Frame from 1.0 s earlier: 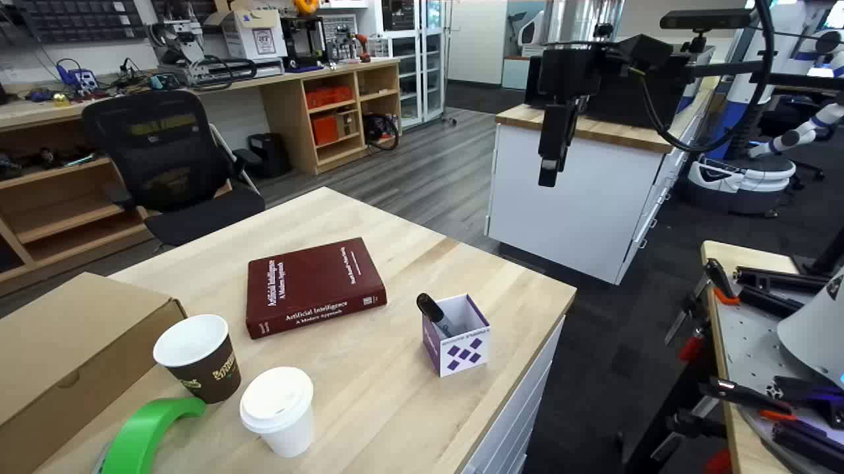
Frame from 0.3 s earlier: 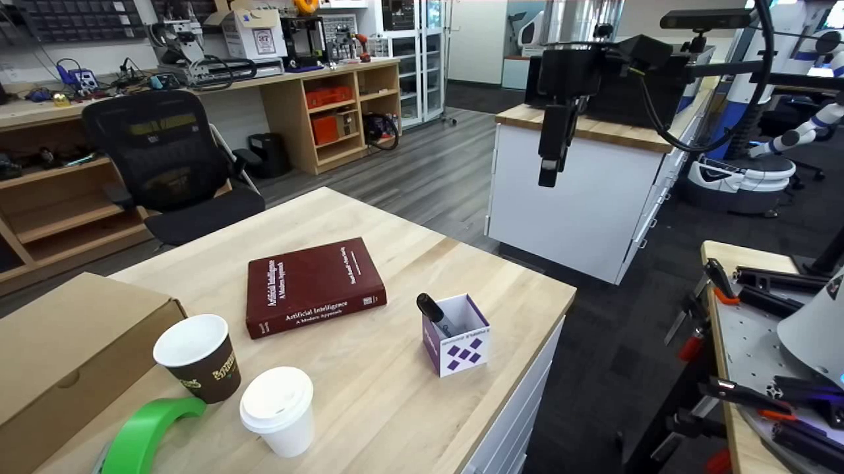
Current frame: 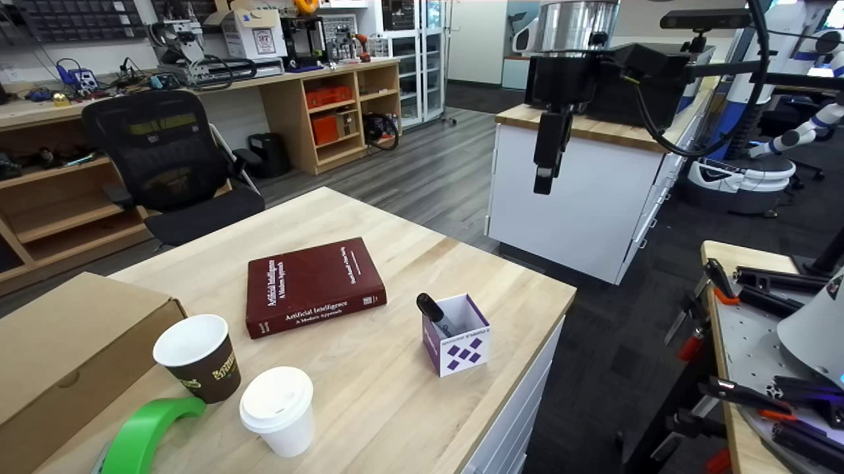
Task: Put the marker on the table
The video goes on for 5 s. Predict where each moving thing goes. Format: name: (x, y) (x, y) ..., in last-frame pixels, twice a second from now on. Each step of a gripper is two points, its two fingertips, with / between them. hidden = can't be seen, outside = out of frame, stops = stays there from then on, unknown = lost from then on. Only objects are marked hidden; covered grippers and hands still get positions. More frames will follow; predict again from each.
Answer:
gray marker with black cap: (443, 324) (443, 324) (443, 324) (443, 324) (443, 324) (443, 324) (443, 324) (445, 318) (449, 307) (452, 274) (458, 241)
gripper: (549, 177)/(541, 192) (513, 210)/(511, 236) (478, 235)/(485, 272) (469, 240)/(477, 278) (458, 256)/(466, 295) (440, 279)/(448, 318) (421, 290)/(428, 324) (419, 303)/(422, 318) (420, 298)/(423, 309) (421, 250)/(425, 260) (431, 206)/(433, 215)

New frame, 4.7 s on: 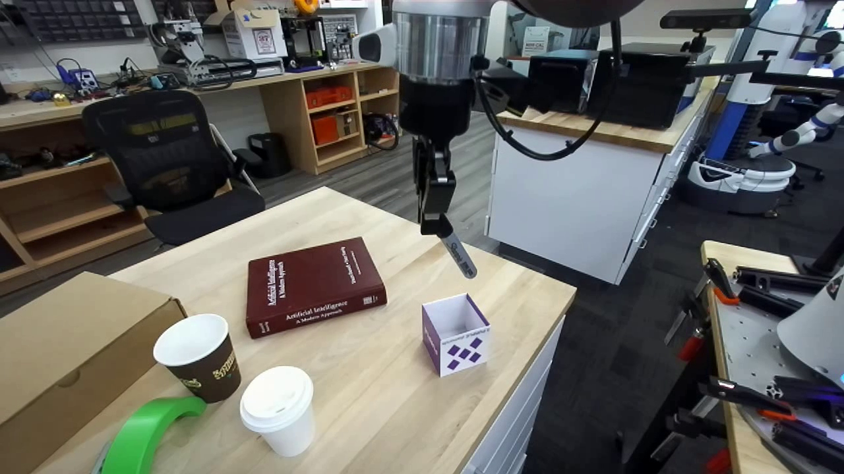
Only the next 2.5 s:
gray marker with black cap: (454, 248) (461, 235) (465, 260) (468, 278) (458, 298) (456, 312)
gripper: (424, 222)/(427, 232) (436, 211)/(437, 219) (441, 243)/(440, 250) (445, 264)/(444, 270) (436, 269)/(433, 282) (415, 265)/(406, 289)

